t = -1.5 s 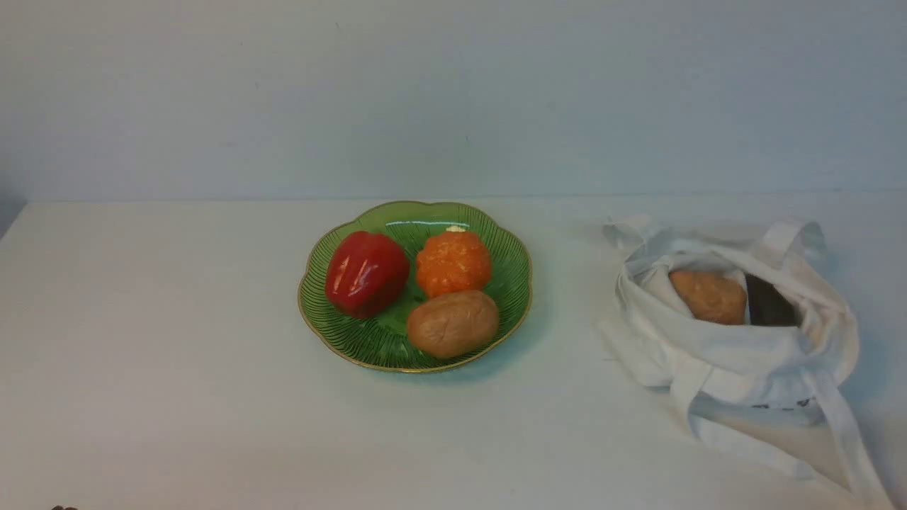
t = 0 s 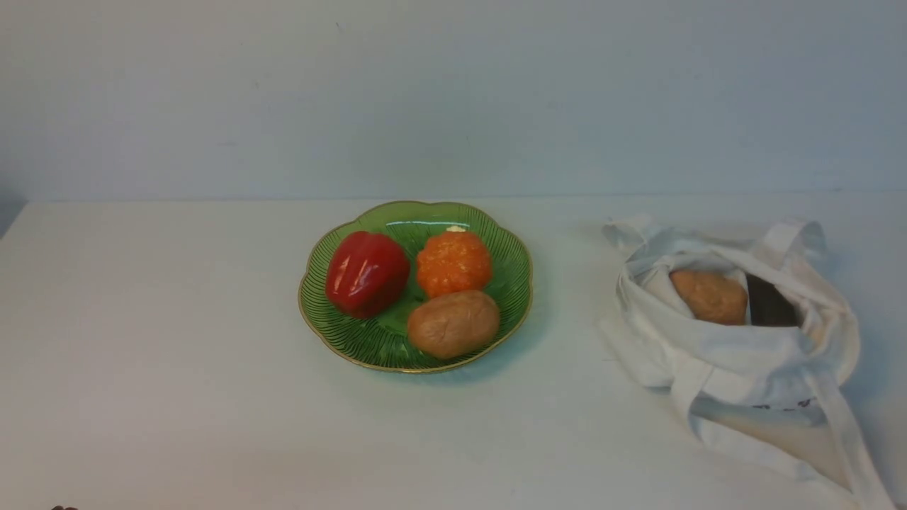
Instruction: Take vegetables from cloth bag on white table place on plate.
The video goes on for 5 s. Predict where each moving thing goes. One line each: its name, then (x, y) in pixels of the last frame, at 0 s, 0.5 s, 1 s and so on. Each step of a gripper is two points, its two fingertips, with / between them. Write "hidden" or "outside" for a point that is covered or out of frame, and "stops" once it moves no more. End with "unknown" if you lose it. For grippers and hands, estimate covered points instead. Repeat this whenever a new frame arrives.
wrinkled brown potato: (710, 299) (710, 299) (710, 299) (710, 299) (710, 299) (710, 299) (709, 297) (733, 293) (741, 231) (501, 223) (393, 285)
white cloth bag: (734, 323) (734, 323) (734, 323) (734, 323) (734, 323) (734, 323) (730, 319) (748, 313) stops
robot's right gripper: outside outside (859, 262)/(859, 262) (771, 260)/(775, 258) (703, 301)/(746, 261) (689, 288)/(733, 245) (678, 311)/(718, 270) (700, 302)/(736, 262) (707, 227)/(763, 198) (448, 214)/(497, 194) (359, 294)/(403, 267)

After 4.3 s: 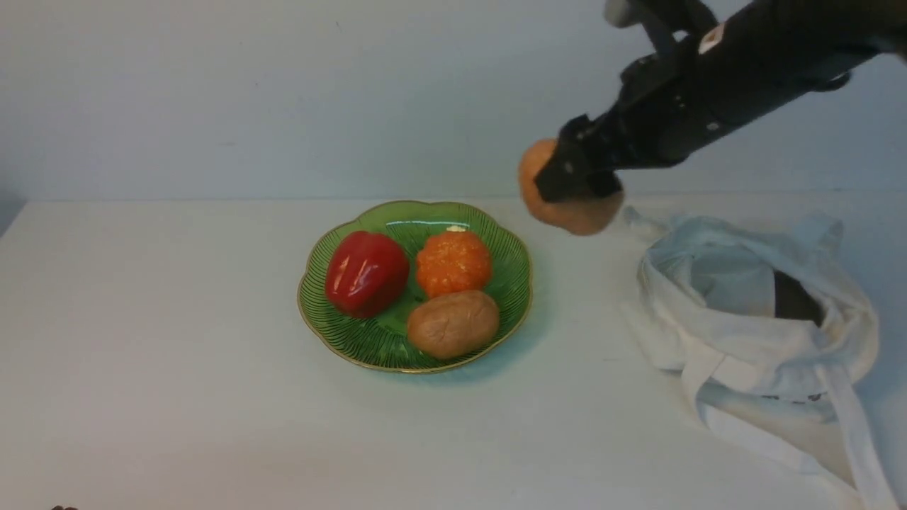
wrinkled brown potato: (571, 187) (397, 276) (387, 298) (379, 315) stops
robot's right gripper: (550, 188)/(600, 163) (375, 279)/(420, 251) (355, 302)/(402, 274) (400, 249)/(447, 212) outside outside outside outside outside outside outside

